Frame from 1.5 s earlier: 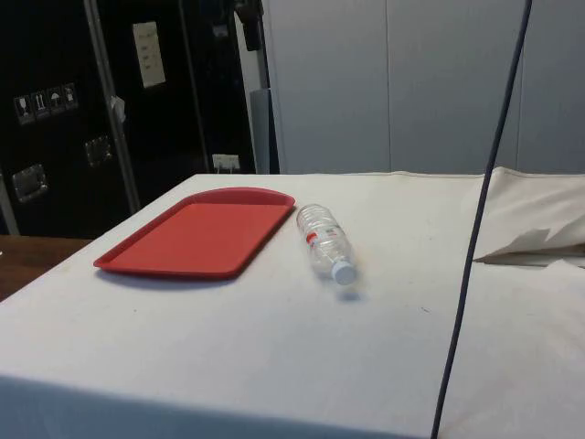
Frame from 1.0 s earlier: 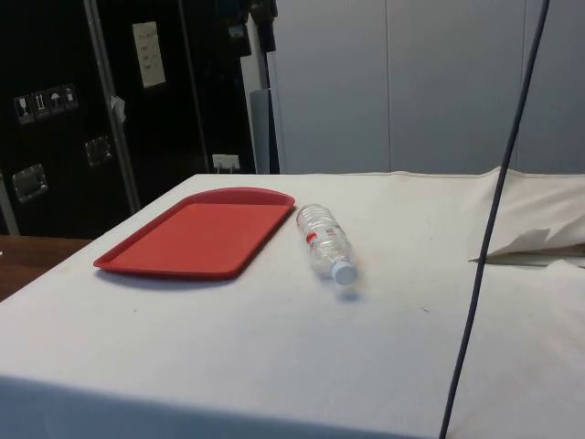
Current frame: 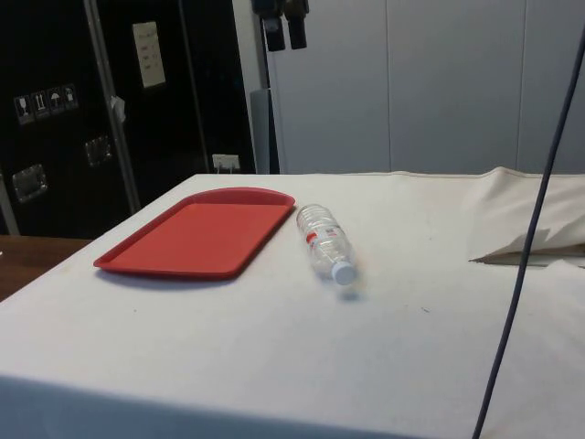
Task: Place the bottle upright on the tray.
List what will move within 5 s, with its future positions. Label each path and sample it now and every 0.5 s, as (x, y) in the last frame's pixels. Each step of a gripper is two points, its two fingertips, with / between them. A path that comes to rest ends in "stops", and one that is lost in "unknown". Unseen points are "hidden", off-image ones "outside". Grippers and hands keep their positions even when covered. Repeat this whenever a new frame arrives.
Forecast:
black two-finger robot gripper: (276, 48)/(299, 47) (285, 48)/(306, 46) (294, 48)/(313, 45) (303, 48)/(320, 44) (303, 60)/(320, 53) (304, 72)/(319, 62) (306, 86)/(320, 74) (308, 98)/(322, 86) (312, 110)/(325, 96) (314, 118)/(327, 104) (316, 127)/(329, 111)

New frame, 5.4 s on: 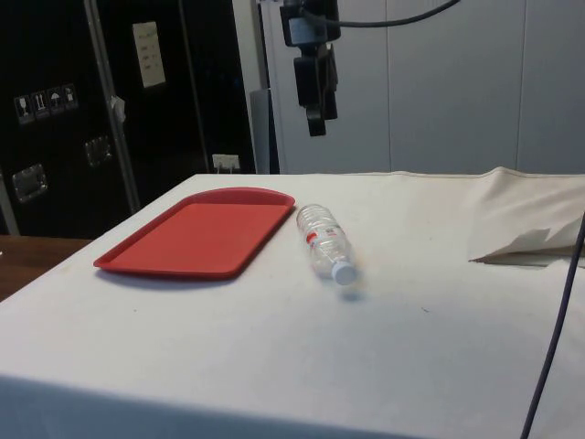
black two-finger robot gripper: (317, 134)/(330, 117) (320, 151)/(333, 133) (323, 169)/(335, 149) (324, 185)/(336, 165) (326, 201)/(337, 180) (326, 205)/(337, 184) (327, 207)/(337, 185) (329, 208)/(336, 186) (330, 209)/(335, 187) stops

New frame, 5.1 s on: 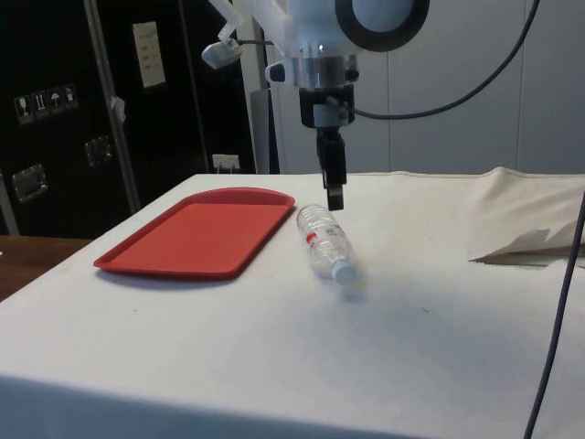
black two-finger robot gripper: (335, 209)/(330, 187) (340, 209)/(328, 188) (343, 209)/(326, 189) (347, 209)/(323, 190) (350, 209)/(321, 191) (354, 209)/(320, 192) (357, 210)/(319, 194) (362, 210)/(319, 197) (366, 211)/(319, 198) (368, 211)/(319, 200) (371, 211)/(319, 203)

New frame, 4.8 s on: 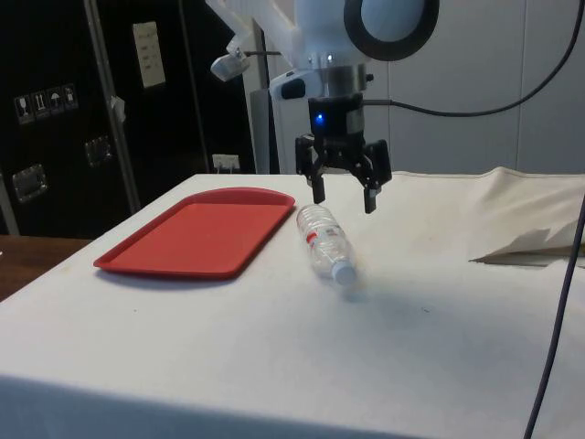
black two-finger robot gripper: (370, 211)/(319, 202) (372, 211)/(318, 204) (374, 212)/(318, 206) (376, 214)/(318, 209) (374, 216)/(315, 213) (367, 219)/(308, 217) (361, 223)/(302, 221) (358, 224)/(298, 223) (357, 223)/(296, 224) stops

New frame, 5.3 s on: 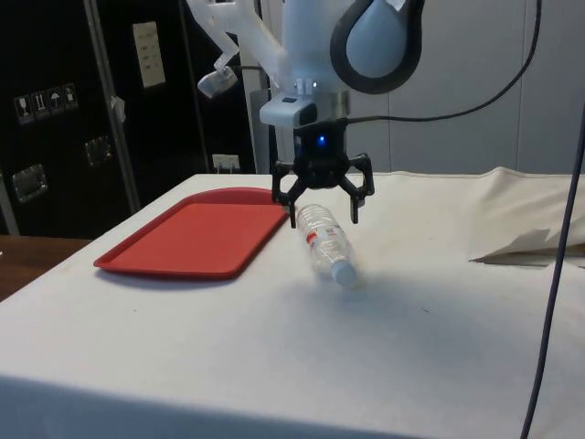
black two-finger robot gripper: (355, 222)/(293, 227) (352, 229)/(291, 231) (354, 232)/(294, 238) (357, 236)/(296, 244) (358, 238)/(298, 247) (357, 236)/(297, 246) (357, 234)/(297, 244) (357, 233)/(298, 243) (357, 231)/(298, 242) (357, 230)/(299, 241) (356, 226)/(298, 237)

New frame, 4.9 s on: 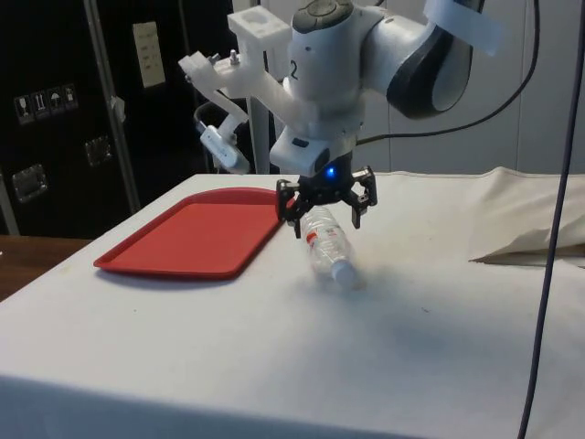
black two-finger robot gripper: (356, 227)/(298, 238) (356, 223)/(299, 232) (355, 221)/(297, 230) (353, 224)/(296, 231) (351, 227)/(295, 232) (352, 233)/(296, 238) (354, 235)/(297, 242) (355, 238)/(298, 247) (357, 244)/(300, 252) stops

